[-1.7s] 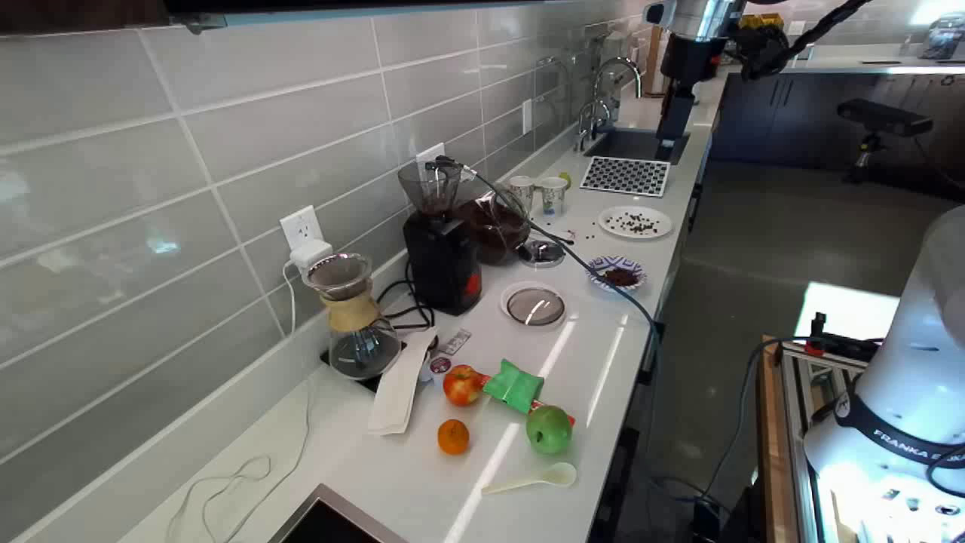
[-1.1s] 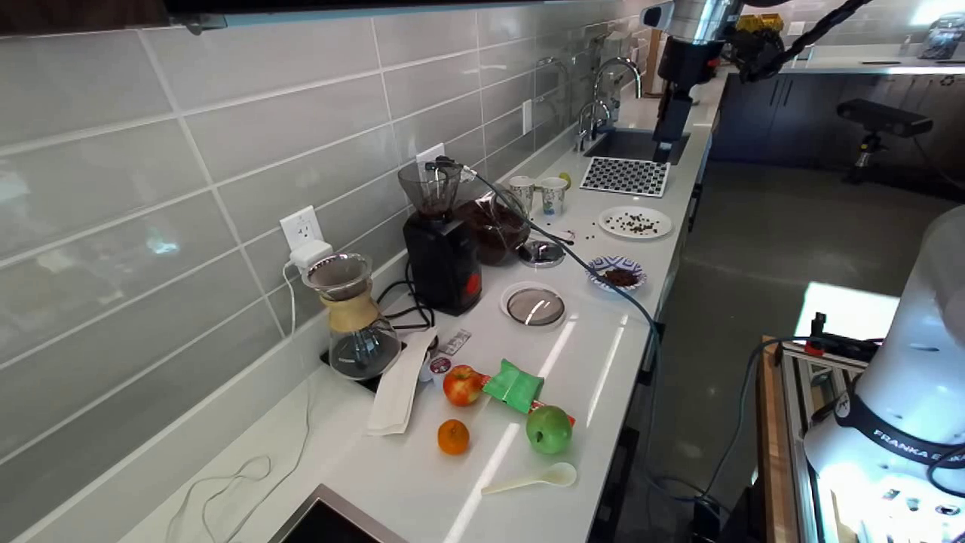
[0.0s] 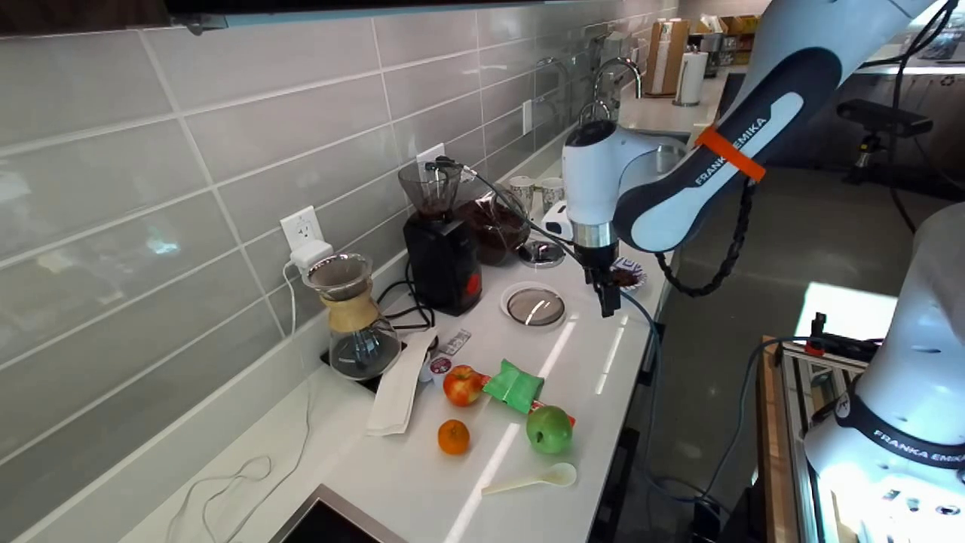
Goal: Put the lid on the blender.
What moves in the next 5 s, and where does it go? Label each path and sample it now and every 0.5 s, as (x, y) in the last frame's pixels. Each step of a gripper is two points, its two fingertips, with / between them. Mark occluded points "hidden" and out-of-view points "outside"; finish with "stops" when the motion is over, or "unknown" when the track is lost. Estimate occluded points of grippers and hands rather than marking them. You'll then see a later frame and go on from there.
gripper: (590, 282)/(606, 313) (587, 287)/(603, 317) (588, 288)/(605, 321) (558, 290)/(573, 327) (545, 299)/(559, 336) (542, 295)/(555, 333) (545, 291)/(556, 329) (545, 295)/(556, 333) (541, 293)/(552, 330) (536, 293)/(547, 329) (532, 291)/(543, 327)

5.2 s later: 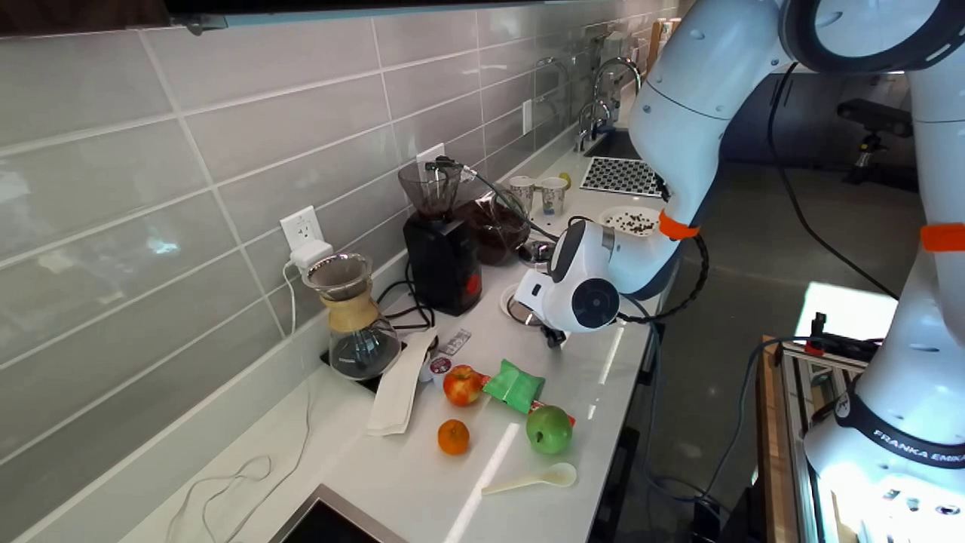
gripper: (530, 290)/(541, 326) (528, 291)/(538, 325) (527, 296)/(535, 323) (526, 297)/(534, 322) (526, 302)/(530, 317) (524, 298)/(526, 307) (525, 298)/(529, 313) (523, 293)/(524, 299) (523, 293)/(524, 299) (523, 294)/(525, 299) (524, 300)/(528, 313)

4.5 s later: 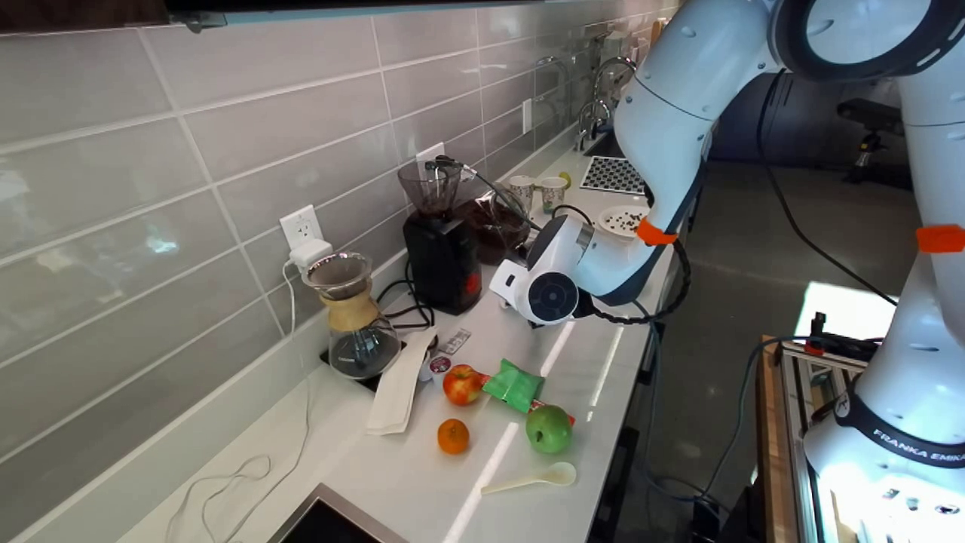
gripper: (523, 295)/(525, 299) (524, 299)/(527, 311) (522, 292)/(530, 320) (523, 295)/(530, 322) (525, 303)/(530, 324) (519, 299)/(521, 307) (519, 295)/(519, 297) (525, 299)/(526, 300) (530, 298)/(530, 299) (508, 287)/(509, 288) (491, 268)/(492, 269)

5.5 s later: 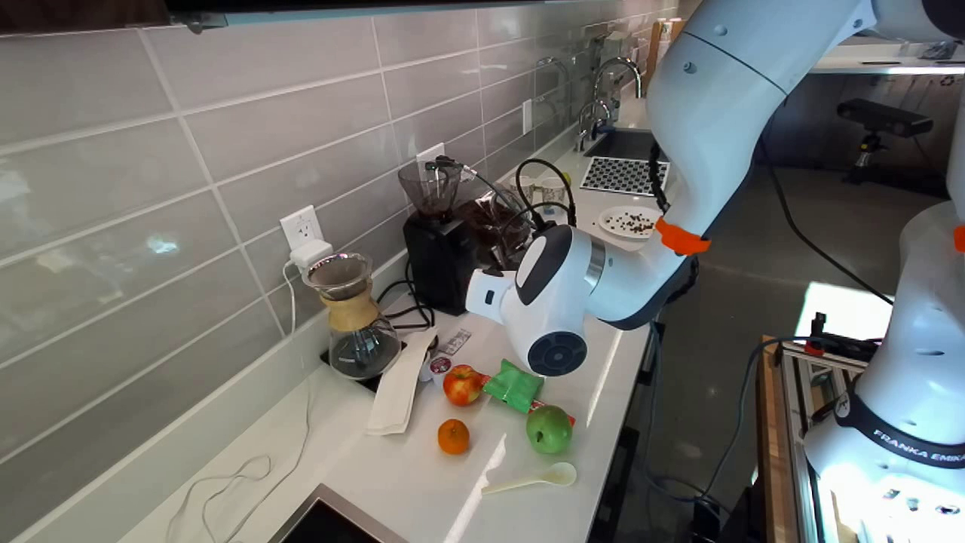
round transparent blender lid: hidden hidden hidden (485, 181) (486, 165) (488, 153) (482, 149) (465, 155) (450, 160) (441, 161) (433, 161)
gripper: (497, 258)/(498, 259) (496, 239)/(497, 241) (488, 200)/(489, 201) (488, 168)/(488, 170) (488, 149)/(489, 150) (489, 138)/(490, 139) (479, 137)/(479, 139) (452, 143)/(453, 145) (451, 144)/(452, 146) (450, 144)/(450, 146) (440, 146)/(440, 147)

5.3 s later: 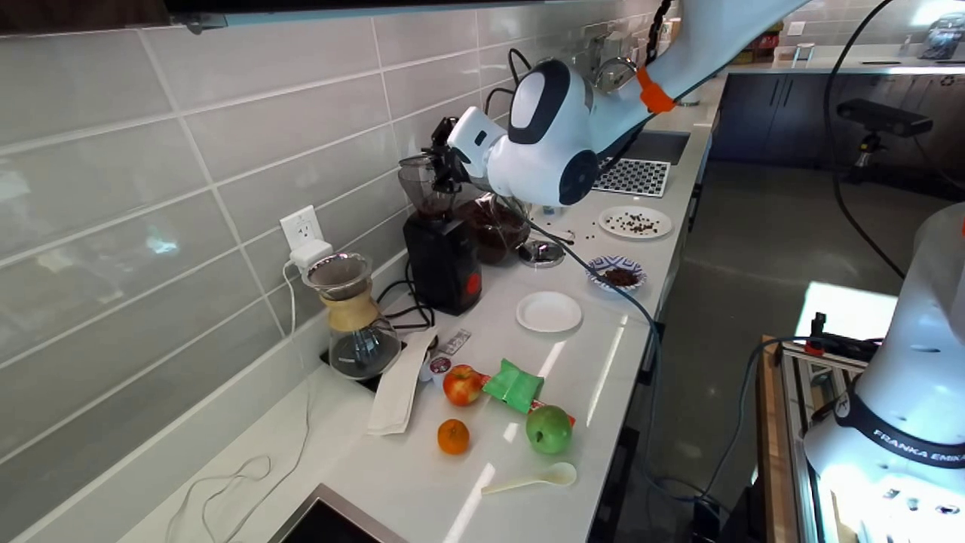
gripper: (423, 150)/(423, 152) (419, 158)/(419, 159) (426, 157)/(426, 158) (427, 160)/(427, 165) (427, 148)/(430, 175) (427, 128)/(430, 174) (423, 130)/(424, 177) (419, 134)/(419, 181) (428, 130)/(426, 176) stops

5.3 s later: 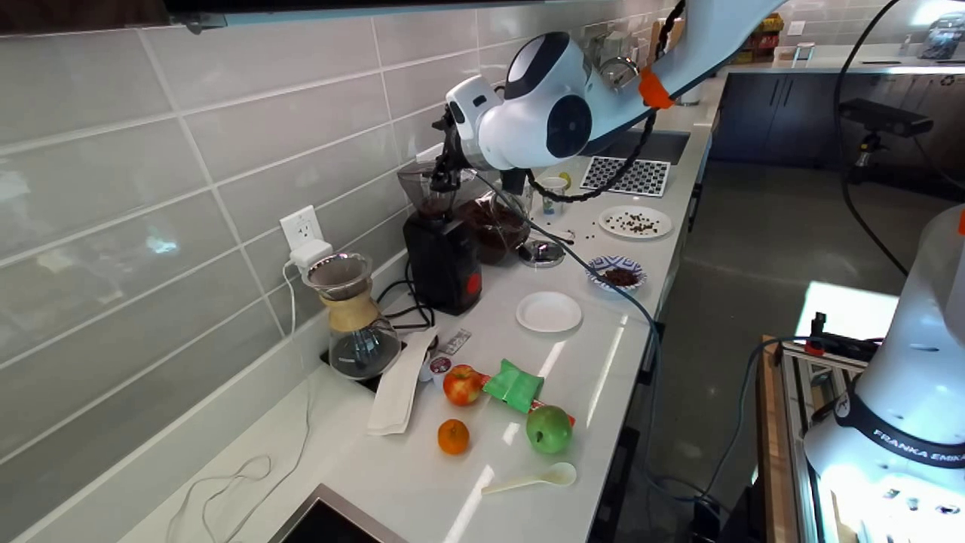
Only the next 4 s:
gripper: (434, 127)/(426, 173) (448, 127)/(434, 170) (452, 136)/(439, 161) (445, 150)/(444, 152) (447, 158)/(447, 158) (450, 168)/(449, 168) (448, 165)/(448, 165) (443, 149)/(437, 155) (466, 144)/(444, 168)

